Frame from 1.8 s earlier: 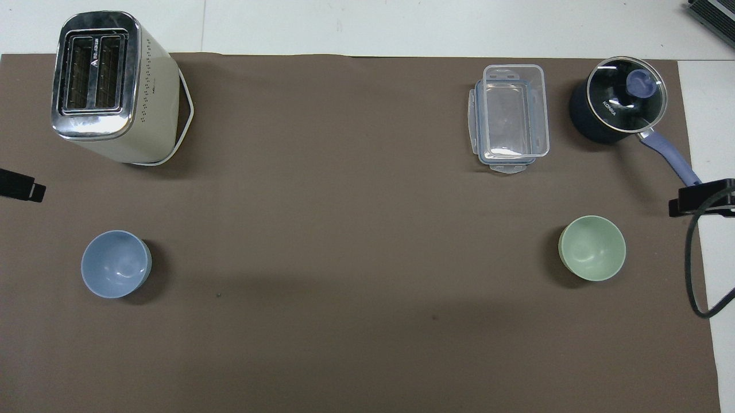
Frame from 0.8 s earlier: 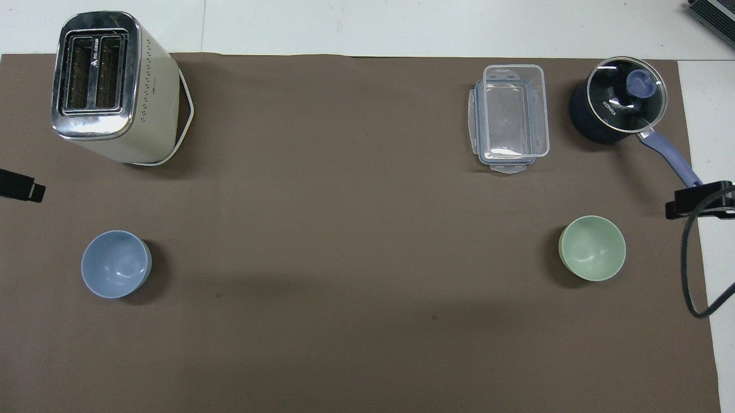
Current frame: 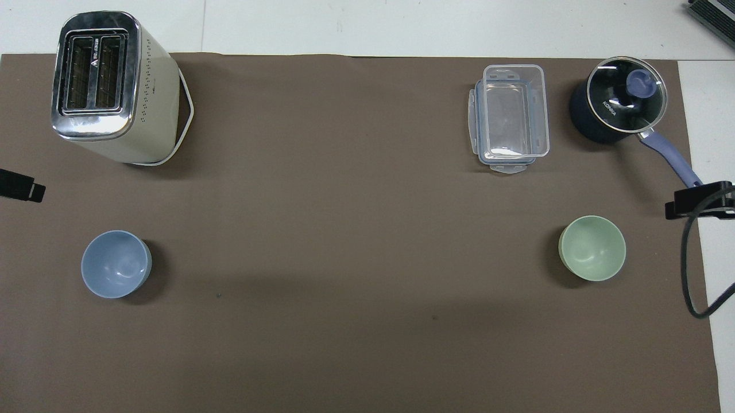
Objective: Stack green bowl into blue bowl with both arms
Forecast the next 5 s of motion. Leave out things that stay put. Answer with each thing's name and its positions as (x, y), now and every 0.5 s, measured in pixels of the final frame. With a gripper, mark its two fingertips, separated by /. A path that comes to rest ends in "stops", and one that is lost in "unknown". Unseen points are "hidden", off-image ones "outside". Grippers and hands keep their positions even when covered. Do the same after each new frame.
blue bowl: (116, 264) (116, 264) (116, 264) (116, 264) (116, 264) (116, 264) (116, 264) (116, 264) (116, 264) (120, 263) (200, 260)
robot's left gripper: (34, 193)/outside (34, 193)/outside (34, 193)/outside (34, 193)/outside (34, 193)/outside (27, 203)/outside (14, 245)/outside (80, 260)/(38, 254) (102, 262)/(75, 258) (93, 260)/(91, 260) (159, 250)/(157, 250)

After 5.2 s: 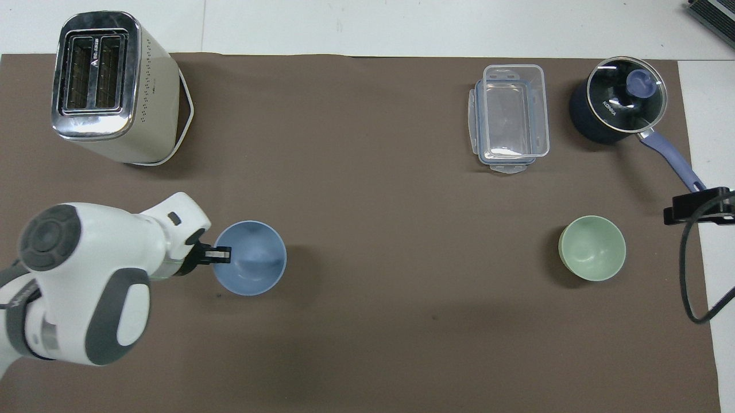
blue bowl: (249, 258) (355, 256) (372, 264) stops
green bowl: (593, 248) (593, 248) (593, 248) (593, 248) (593, 248) (593, 248) (593, 248) (593, 248) (593, 248) (597, 240) (593, 218)
robot's left gripper: (218, 254)/(216, 254) (323, 256)/(321, 256) (346, 265)/(343, 265) (355, 254)/(322, 257) (272, 212)/(226, 210) (129, 184)/(68, 176) (75, 181)/(6, 171) (74, 202)/(7, 193) stops
robot's right gripper: outside/(670, 217) outside/(670, 217) outside/(670, 217) outside/(670, 217) outside/(674, 222) (705, 236)/(651, 233) (659, 240)/(615, 243) (637, 246)/(596, 250) (629, 246)/(601, 248) (622, 236)/(620, 237) (639, 208)/(637, 209)

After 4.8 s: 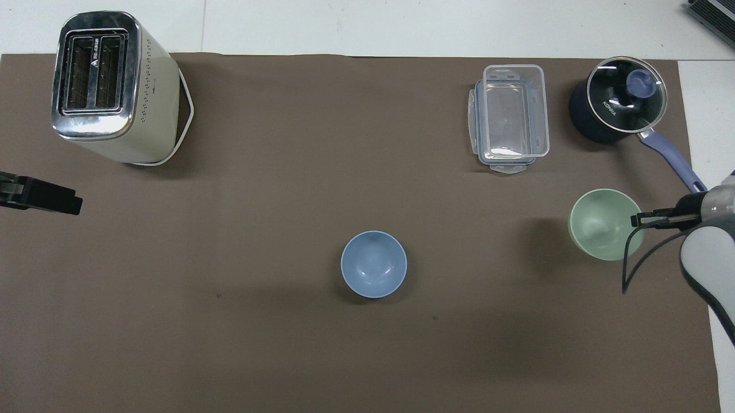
green bowl: (606, 224) (563, 207) (484, 209) (410, 224) (383, 240) (376, 255) (373, 263) stops
robot's right gripper: (638, 218)/(636, 218) (610, 192)/(607, 192) (521, 204)/(519, 204) (433, 221)/(431, 221) (411, 242)/(409, 243) (408, 253)/(406, 253) (406, 257)/(404, 258) (403, 260)/(401, 261) (404, 263)/(402, 263) (402, 260)/(400, 260) (414, 254)/(388, 257)

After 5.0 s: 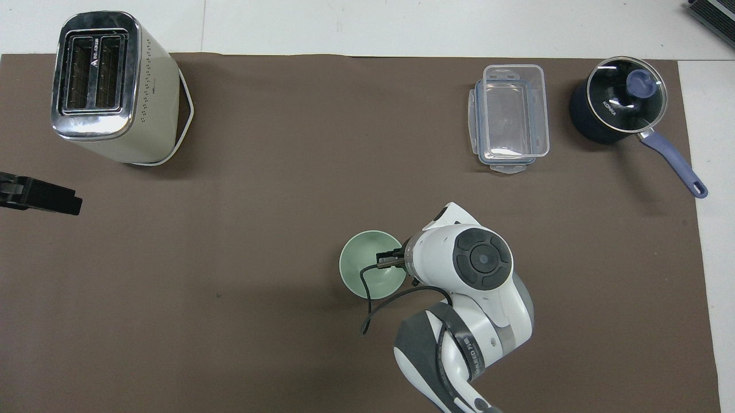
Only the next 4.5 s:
robot's right gripper: (414, 254)/(389, 258) (466, 232)/(419, 232) (539, 211)/(486, 205) (588, 198)/(529, 188) (677, 200)/(612, 181) outside/(665, 204) (722, 211)/(653, 200) outside/(667, 208) stops

